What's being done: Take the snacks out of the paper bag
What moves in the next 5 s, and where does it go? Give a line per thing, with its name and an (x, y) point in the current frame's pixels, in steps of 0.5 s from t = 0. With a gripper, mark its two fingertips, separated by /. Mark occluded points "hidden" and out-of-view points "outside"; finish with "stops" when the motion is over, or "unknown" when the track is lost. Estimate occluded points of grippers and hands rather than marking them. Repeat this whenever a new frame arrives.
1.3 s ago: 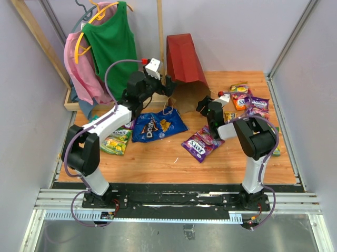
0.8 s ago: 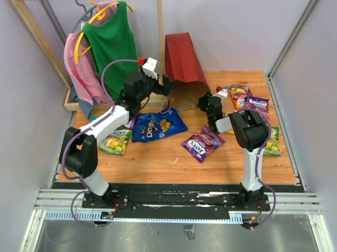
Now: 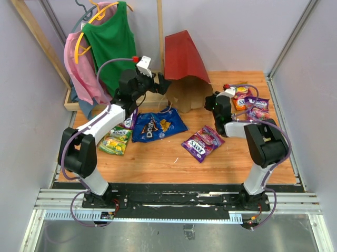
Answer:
red paper bag: (186, 73) (186, 73) (188, 79) (189, 83) (192, 91) (196, 95) (198, 87) (202, 82) (204, 77) (203, 77) (204, 74)
robot's left gripper: (156, 75)/(171, 81) (152, 69)/(163, 75) (153, 68)/(163, 74) (154, 68)/(164, 73) (155, 68)/(164, 72) (156, 67)/(165, 71) (157, 67)/(166, 70) (157, 69)/(166, 71) (155, 70)/(164, 72) (155, 70)/(164, 72) (153, 72)/(161, 74)
robot's right gripper: (207, 97)/(207, 97) (207, 94)/(207, 94) (217, 86)/(217, 86) (214, 84)/(215, 84) (215, 86)/(216, 86) (219, 83)/(220, 83) (211, 71)/(220, 72) (218, 59)/(233, 60) (225, 77)/(241, 80) (223, 102)/(225, 104) (221, 94)/(222, 96)

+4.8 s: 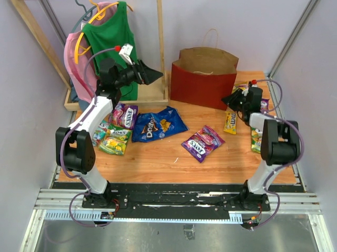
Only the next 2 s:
red paper bag: (203, 77) (204, 70) stops
robot's left gripper: (154, 72)/(162, 73) (151, 73)/(159, 74) (141, 73)/(151, 73) (134, 77)/(147, 75) (134, 76)/(150, 75)
robot's right gripper: (222, 99)/(224, 100) (218, 89)/(219, 90) (216, 91)/(220, 94) (213, 87)/(226, 90) (204, 89)/(221, 87)

